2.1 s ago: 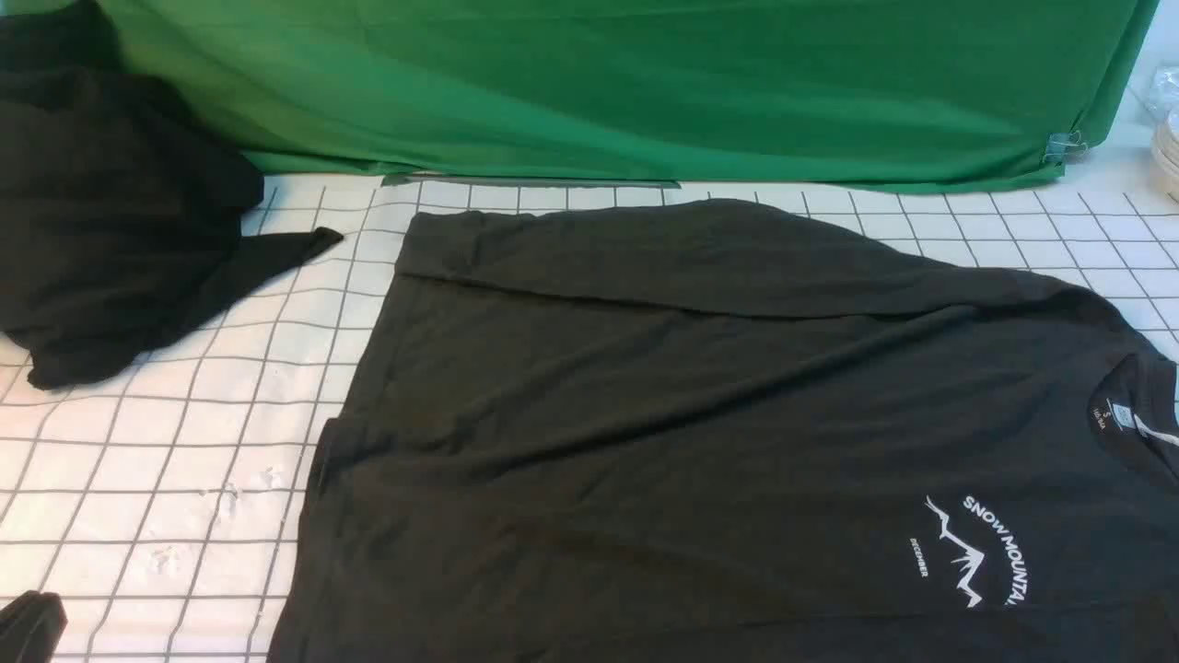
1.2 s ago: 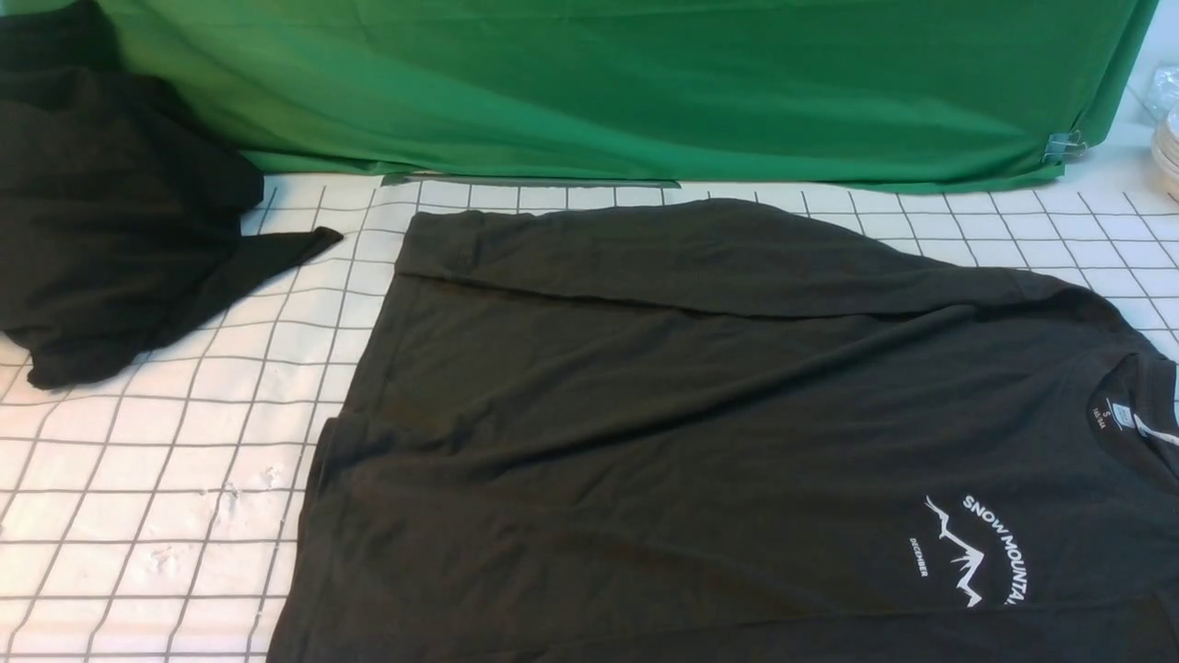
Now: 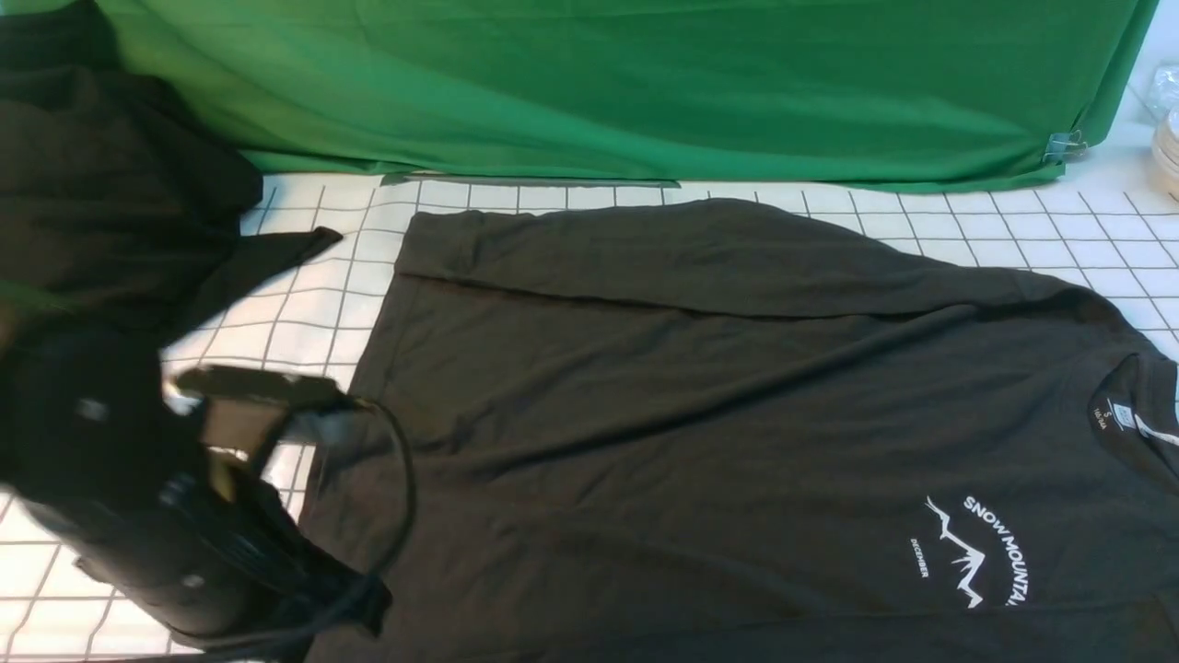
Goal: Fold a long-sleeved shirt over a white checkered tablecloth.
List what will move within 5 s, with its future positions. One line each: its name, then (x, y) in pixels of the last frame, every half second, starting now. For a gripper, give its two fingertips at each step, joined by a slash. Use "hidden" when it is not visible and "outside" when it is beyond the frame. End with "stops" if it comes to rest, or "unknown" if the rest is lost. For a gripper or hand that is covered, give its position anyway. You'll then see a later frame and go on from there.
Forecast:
robot's left gripper: (297, 642)/(297, 642) outside outside (327, 603)/(330, 604) (423, 268)/(426, 269) (399, 308)/(401, 310) (404, 305)/(406, 306) (399, 307)/(402, 308) (405, 305)/(408, 306) (406, 309)/(408, 310) (413, 312)/(416, 313)
robot's right gripper: outside (1113, 492)/(1115, 491) (1111, 483)/(1114, 482) (1110, 474)/(1114, 473) (1097, 468)/(1104, 466) (1095, 472)/(1104, 470) outside outside/(834, 661) (802, 609)/(842, 592) (843, 576)/(845, 575) (828, 619)/(883, 582)

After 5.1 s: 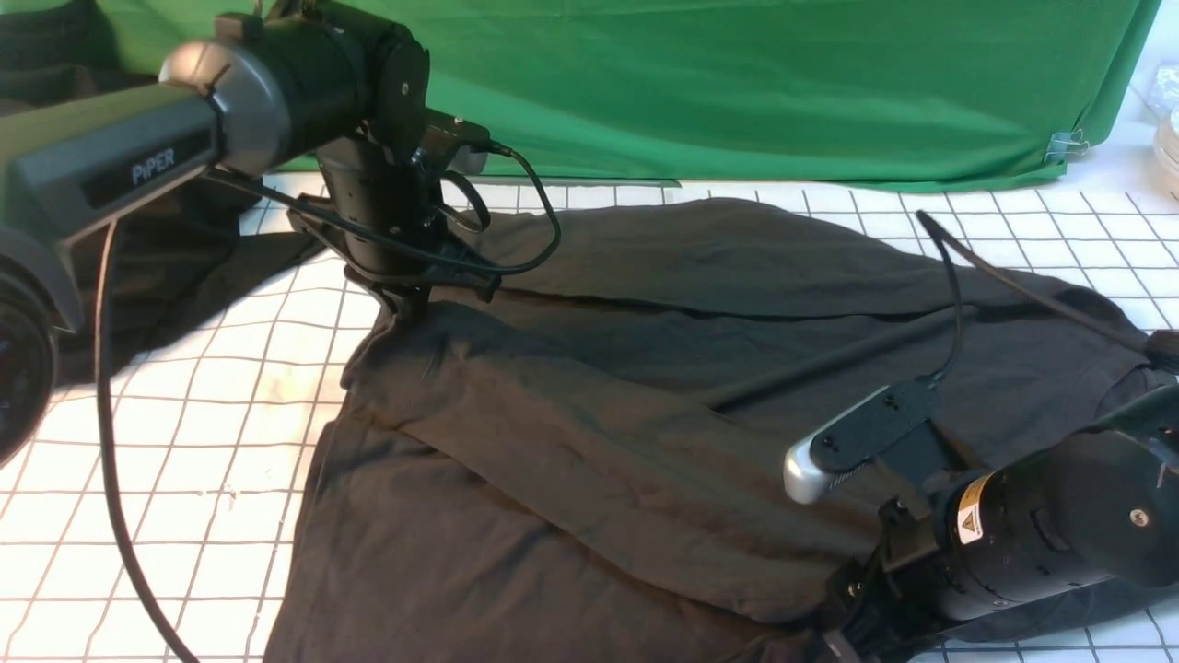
dark long-sleeved shirt: (722, 449) (722, 449) (722, 449) (722, 449) (722, 449) (718, 456) (712, 463) stops
robot's left gripper: (410, 308)/(413, 309) (406, 275)/(416, 279) (372, 191)/(440, 204) (409, 252)/(456, 250) (438, 251)/(442, 251) (433, 184)/(439, 183) (335, 476)/(341, 476) (324, 498)/(365, 499) outside outside outside
robot's right gripper: (832, 622)/(885, 581) (844, 605)/(891, 568) (865, 537)/(918, 501) (877, 558)/(931, 522) (878, 560)/(931, 524) (1014, 401)/(1053, 377) (1096, 387)/(1114, 379) (1083, 388)/(1104, 380) (1099, 419)/(1125, 409) (1079, 474)/(1104, 460) (972, 656)/(1016, 604)

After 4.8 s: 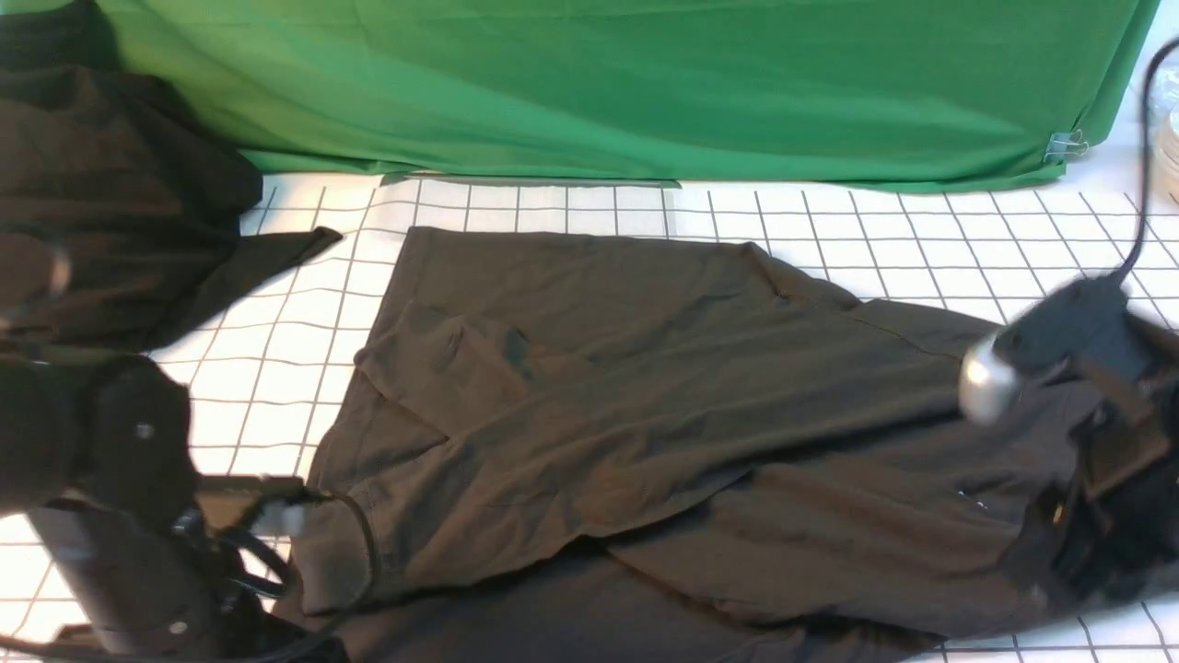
dark long-sleeved shirt: (707, 468) (707, 471) (710, 479) (725, 477) (742, 415) (738, 375) stops
robot's left gripper: outside outside outside (225, 553)/(228, 553) (365, 229)/(368, 229) (384, 248)/(386, 248) (308, 184)/(371, 185) (437, 237)/(438, 237) (417, 413)/(418, 413) stops
robot's right gripper: (1015, 565)/(1047, 537) outside/(958, 633) (960, 658)/(964, 654) (1095, 657)/(1099, 652) (1024, 378)/(1027, 375) (905, 309)/(916, 301) (962, 266)/(1008, 241) outside outside outside outside

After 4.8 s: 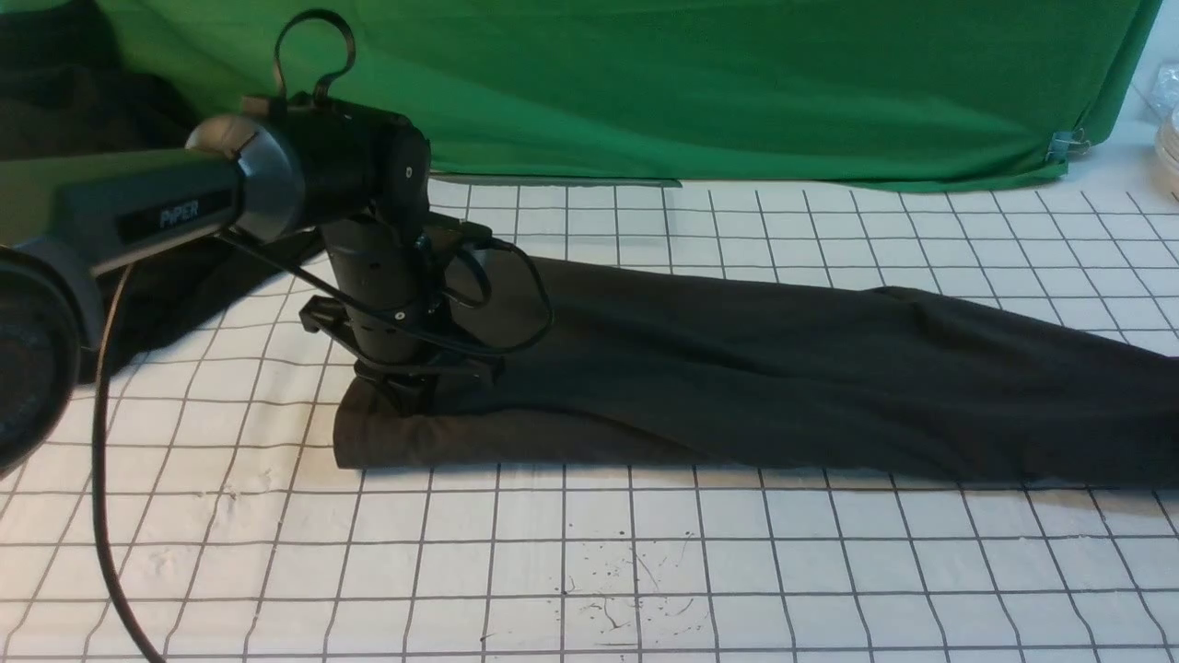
dark long-sleeved shirt: (746, 379) (746, 379) (746, 379) (746, 379) (746, 383) (746, 385) (746, 385) (765, 380) (813, 366) (740, 368) (700, 377)
robot's left gripper: (418, 414)/(418, 414) (421, 414)/(421, 414) (436, 364)/(436, 364) (467, 358)/(468, 358) (506, 461)/(506, 461) (442, 370)/(442, 370) (411, 415)/(411, 415) (393, 399)/(393, 399) (316, 346)/(317, 346) (323, 352)/(323, 352) (340, 358)/(341, 358)
robot's right gripper: outside outside outside (1120, 356)/(1155, 360) (966, 440)/(972, 440) outside (1169, 435)/outside outside outside (755, 209)/(761, 209) (476, 335)/(527, 340)

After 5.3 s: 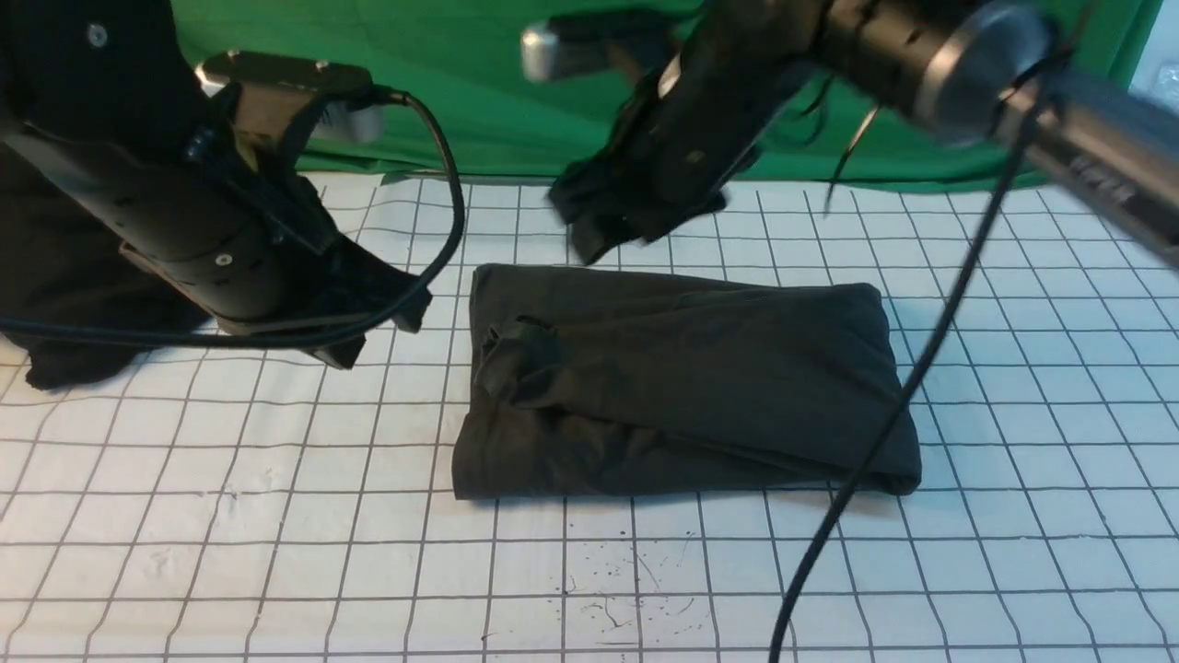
robot's left gripper: (348, 344)/(349, 344) (495, 249)/(496, 249) (516, 332)/(562, 336) (535, 349)/(539, 349) (490, 281)/(493, 281) (450, 255)/(511, 255) (539, 339)/(541, 339) (499, 396)/(499, 396) (602, 369)/(603, 369) (570, 486)/(570, 487) (484, 279)/(485, 279)
robot's right gripper: (586, 243)/(640, 227) (1033, 225)/(1033, 225) (1055, 267)/(1055, 267) (1041, 252)/(1041, 252) (1000, 225)/(1000, 225) (937, 300)/(937, 300) (809, 378)/(809, 378) (873, 458)/(873, 458) (925, 376)/(925, 376) (944, 384)/(944, 384) (1151, 122)/(1152, 122)

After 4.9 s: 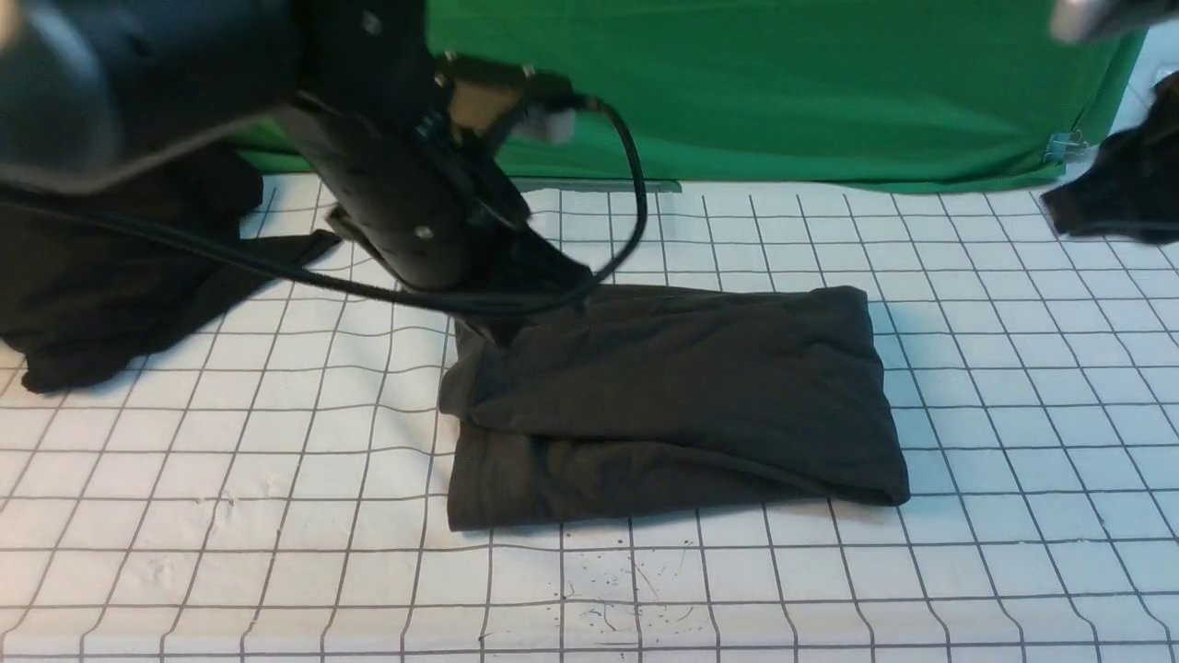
robot's left gripper: (508, 327)/(509, 327) (233, 327)/(234, 327) outside outside outside (38, 586)/(40, 586) (51, 608)/(53, 609) stops
robot's right gripper: (1075, 214)/(1075, 214) outside outside outside outside outside outside outside outside outside outside

